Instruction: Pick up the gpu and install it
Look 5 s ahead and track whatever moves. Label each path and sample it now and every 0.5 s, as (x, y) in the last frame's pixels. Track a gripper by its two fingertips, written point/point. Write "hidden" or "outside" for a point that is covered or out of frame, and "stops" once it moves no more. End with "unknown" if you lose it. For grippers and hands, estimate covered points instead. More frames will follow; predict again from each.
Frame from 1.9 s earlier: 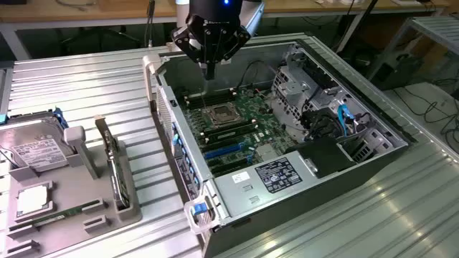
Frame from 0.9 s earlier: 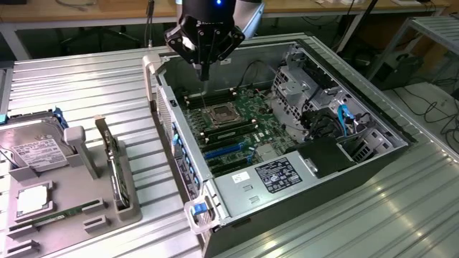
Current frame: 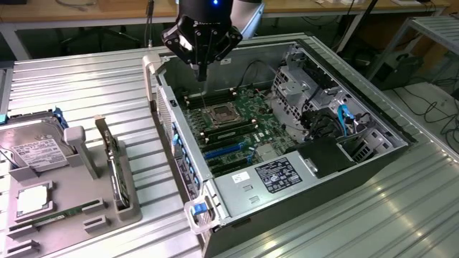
gripper: (201, 78)/(201, 79) (199, 79)/(198, 79) (197, 79)/(197, 79) (195, 80)/(195, 80) (193, 80)/(193, 80) (192, 80)/(191, 81) (191, 81)/(190, 81) (189, 81)/(189, 81) (188, 81)/(187, 82) stops

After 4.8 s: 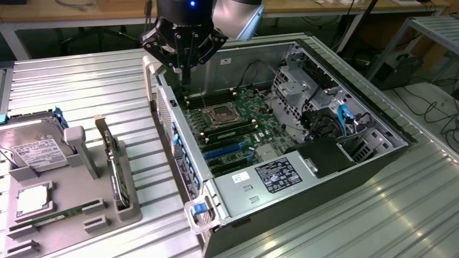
gripper: (185, 82)/(185, 82) (183, 83)/(183, 83) (181, 84)/(181, 84) (179, 84)/(179, 84) (177, 85)/(177, 85) (174, 86)/(174, 86) (172, 87)/(172, 87) (170, 87)/(170, 87) (168, 88)/(167, 88) (165, 89)/(165, 89) (163, 90)/(162, 90)

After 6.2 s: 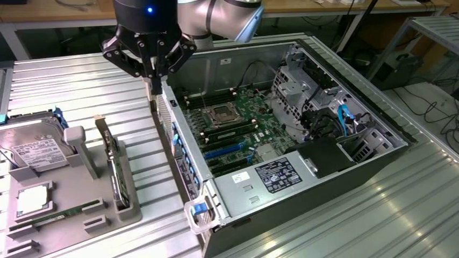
gripper: (158, 92)/(157, 92) (155, 93)/(155, 93) (152, 94)/(151, 94) (148, 95)/(147, 95) (143, 96)/(143, 96) (138, 98)/(137, 98) (133, 100)/(132, 100) (128, 101)/(127, 101) (123, 102)/(122, 103) (117, 104)/(117, 104) (113, 106)/(112, 106)

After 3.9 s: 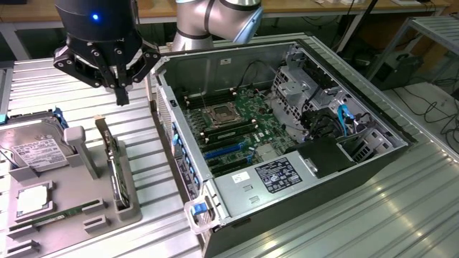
gripper: (124, 102)/(123, 102) (118, 104)/(118, 104) (114, 106)/(113, 106) (108, 108)/(107, 108) (103, 110)/(102, 110) (97, 113)/(97, 113) (92, 116)/(91, 116) (90, 117)/(90, 117) (90, 117)/(90, 117) (90, 117)/(90, 117) (96, 116)/(84, 118)

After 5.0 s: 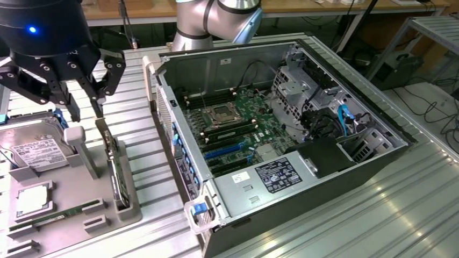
gripper: (96, 116)/(84, 118) (106, 113)/(73, 119) (108, 112)/(70, 118) (108, 113)/(70, 119) (108, 114)/(71, 120) (109, 115)/(71, 121) (109, 116)/(72, 122) (109, 117)/(72, 123) stops

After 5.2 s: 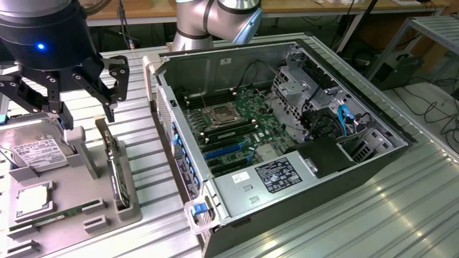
gripper: (110, 120)/(74, 126) (110, 120)/(74, 126) (111, 120)/(74, 126) (111, 122)/(75, 129) (112, 124)/(75, 131) (113, 128)/(76, 135) (113, 130)/(77, 138) (114, 131)/(78, 139) (114, 133)/(79, 141) (114, 134)/(80, 142) (115, 136)/(81, 144)

